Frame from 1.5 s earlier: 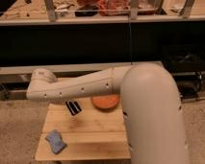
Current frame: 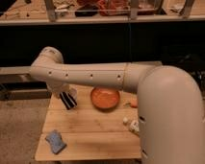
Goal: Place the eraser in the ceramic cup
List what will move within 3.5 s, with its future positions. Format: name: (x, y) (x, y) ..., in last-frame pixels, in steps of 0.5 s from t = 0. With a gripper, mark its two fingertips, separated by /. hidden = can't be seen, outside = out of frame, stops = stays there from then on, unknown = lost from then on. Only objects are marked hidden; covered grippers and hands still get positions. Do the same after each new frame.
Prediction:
black and white striped eraser: (68, 100) (68, 97) (69, 94) (69, 91) (70, 92) (71, 93) stops
robot's right gripper: (66, 98)/(64, 99) (65, 93)/(63, 93) (67, 90)/(65, 90) (68, 90)/(66, 90) (69, 90)/(67, 90) (70, 91)/(68, 91) (73, 92)/(65, 93) (79, 91)/(58, 95)

